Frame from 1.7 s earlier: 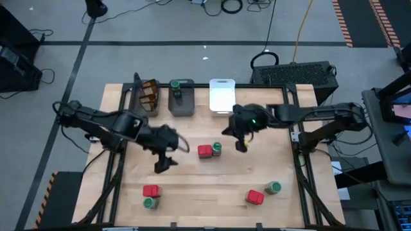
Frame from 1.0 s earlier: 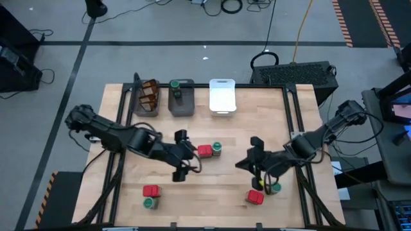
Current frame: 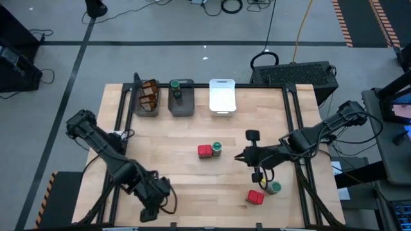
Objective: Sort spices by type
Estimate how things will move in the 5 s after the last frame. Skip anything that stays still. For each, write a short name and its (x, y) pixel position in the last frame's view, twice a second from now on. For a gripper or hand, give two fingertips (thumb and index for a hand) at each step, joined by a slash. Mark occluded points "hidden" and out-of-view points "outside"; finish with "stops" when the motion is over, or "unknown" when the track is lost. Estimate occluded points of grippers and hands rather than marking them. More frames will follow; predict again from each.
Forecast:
green-capped spice jar: hidden hidden hidden hidden hidden hidden (167, 196) (170, 174) (177, 137) (176, 104) (175, 93)
robot's left gripper: (159, 197)/(158, 214) (151, 197)/(147, 215) (153, 194)/(149, 211) (153, 196)/(149, 213) (153, 197)/(149, 212) (151, 198)/(148, 209) (157, 196)/(155, 207) (169, 167)/(168, 178) (176, 130)/(174, 141) (174, 95)/(175, 105) (170, 78)/(171, 87)
robot's right gripper: (235, 158)/(235, 158) (227, 160)/(227, 160) (220, 164)/(220, 164) (214, 169)/(214, 169) (214, 169)/(214, 169) (215, 170)/(215, 170) (214, 169)/(214, 169) (213, 163)/(213, 163) (216, 142)/(216, 142) (223, 111)/(223, 111) (218, 98)/(218, 98)

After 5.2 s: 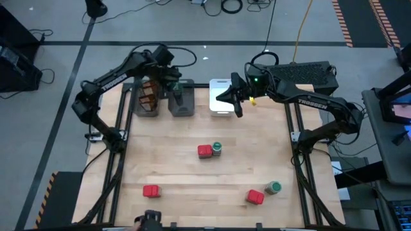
human hand: outside outside outside (157, 218)/(139, 218) (154, 218)/(137, 220) (151, 218)/(134, 223) (145, 214)/(130, 225) (146, 213)/(130, 222) (145, 210)/(130, 221) (143, 212)/(128, 223) outside
robot's left gripper: (173, 80)/(173, 89) (177, 88)/(174, 96) (179, 93)/(174, 100) (178, 95)/(175, 102) (177, 94)/(175, 101) (176, 94)/(175, 102) (173, 90)/(173, 98) (173, 89)/(174, 97) (172, 86)/(172, 97) (171, 85)/(172, 96) (179, 94)/(180, 106)
robot's right gripper: (216, 99)/(216, 99) (216, 99)/(216, 99) (217, 99)/(217, 99) (218, 101)/(218, 101) (218, 101)/(218, 101) (218, 101)/(218, 101) (218, 101)/(218, 101) (218, 102)/(218, 102) (219, 102)/(219, 102) (219, 102)/(219, 102) (218, 108)/(218, 108)

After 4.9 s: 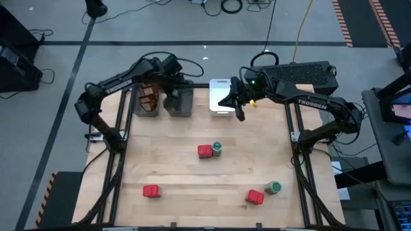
robot's left gripper: (176, 89)/(177, 101) (189, 116)/(189, 129) (193, 146)/(190, 160) (229, 164)/(226, 181) (266, 172)/(264, 189) (281, 173)/(279, 189) (278, 178)/(275, 193) stops
robot's right gripper: (218, 105)/(218, 105) (225, 130)/(225, 130) (237, 156)/(237, 156) (267, 184)/(267, 184) (292, 190)/(292, 190) stops

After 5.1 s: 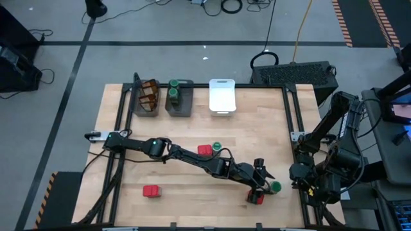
green-capped spice jar: (273, 188) (273, 188) (273, 188) (273, 188) (273, 188) (273, 188) (272, 187) (269, 186) (265, 183) stops
robot's left gripper: (276, 179)/(274, 194) (275, 178)/(273, 193) (275, 177)/(273, 192) (275, 177)/(273, 192) (274, 179)/(271, 193) (274, 179)/(271, 193) (273, 177)/(271, 191) (272, 175)/(270, 189) stops
robot's right gripper: (293, 188)/(293, 186) (294, 191)/(292, 181) (294, 192)/(291, 180) (285, 196)/(282, 182) (281, 196)/(280, 181) (286, 194)/(286, 190) (280, 192)/(280, 192) (275, 188)/(275, 188) (271, 183)/(271, 183) stops

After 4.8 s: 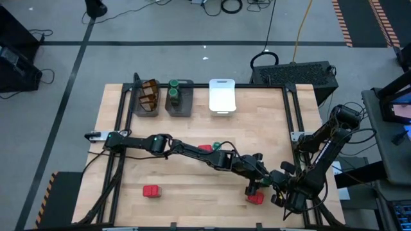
green-capped spice jar: (264, 182) hidden hidden hidden hidden (187, 81) (187, 82) (186, 85) hidden hidden hidden
robot's left gripper: (271, 175)/(270, 186) (271, 175)/(269, 185) (271, 148)/(271, 158) (247, 115)/(250, 125) (210, 97)/(212, 106) (191, 77)/(194, 85) (188, 70)/(194, 74) (183, 71)/(191, 72) (184, 76)/(192, 78) (183, 79)/(191, 81) (180, 78)/(188, 79)
robot's right gripper: (270, 183)/(270, 183) (271, 183)/(271, 183) (276, 184)/(276, 184) (283, 176)/(283, 176) (274, 157)/(274, 157) (265, 144)/(265, 144) (261, 144)/(261, 144) (262, 149)/(262, 149) (262, 152)/(262, 152) stops

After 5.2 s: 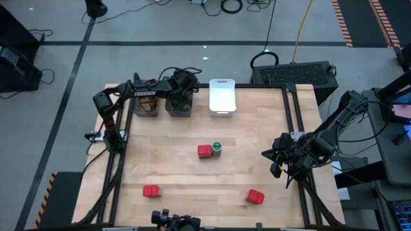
robot's left gripper: (180, 78)/(189, 79) (180, 78)/(189, 80) (183, 75)/(193, 78) (202, 79)/(208, 87) (213, 129)/(211, 140) (218, 143)/(216, 153) (223, 142)/(221, 152) (222, 141)/(221, 152) (222, 144)/(220, 154) stops
robot's right gripper: (262, 153)/(262, 153) (261, 154)/(261, 154) (261, 154)/(261, 154) (261, 152)/(261, 152) (256, 146)/(256, 146) (254, 147)/(254, 147) (252, 147)/(252, 147) stops

